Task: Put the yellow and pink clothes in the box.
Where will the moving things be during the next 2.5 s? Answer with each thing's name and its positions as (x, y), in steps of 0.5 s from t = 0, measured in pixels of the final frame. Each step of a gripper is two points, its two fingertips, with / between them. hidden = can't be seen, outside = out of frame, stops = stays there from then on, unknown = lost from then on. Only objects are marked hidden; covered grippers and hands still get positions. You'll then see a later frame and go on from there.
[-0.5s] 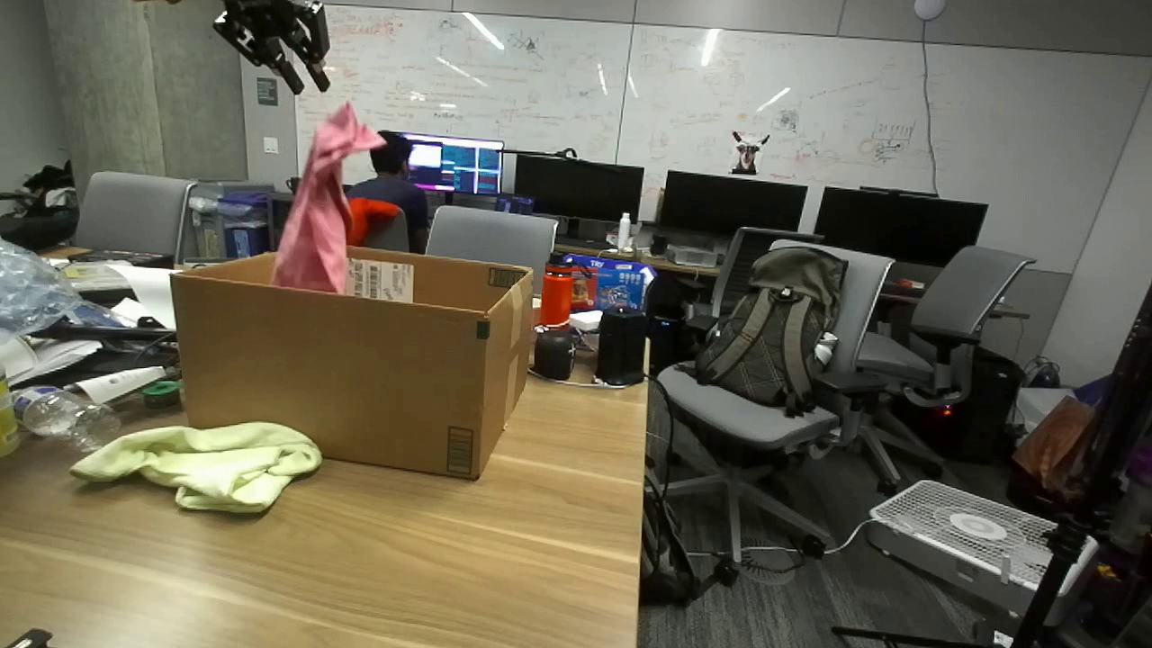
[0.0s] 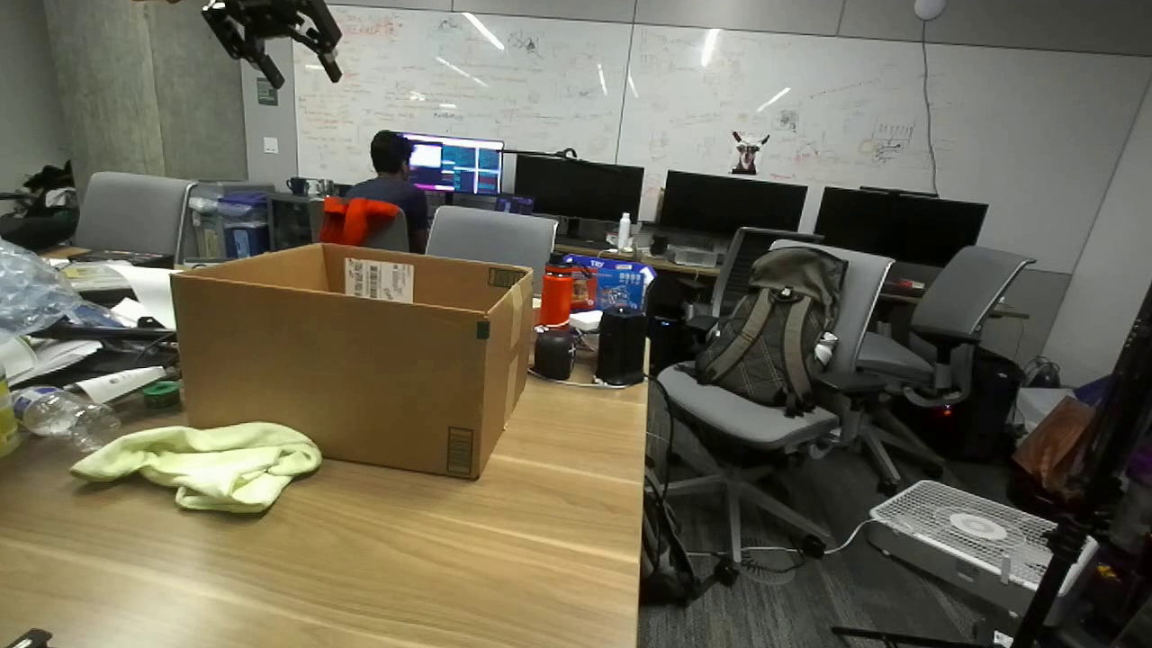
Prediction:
gripper: (336, 79)/(284, 86) (346, 81)/(290, 92) (356, 81)/(301, 99) (358, 82)/(301, 103) (365, 87)/(303, 108) (362, 104)/(298, 124)

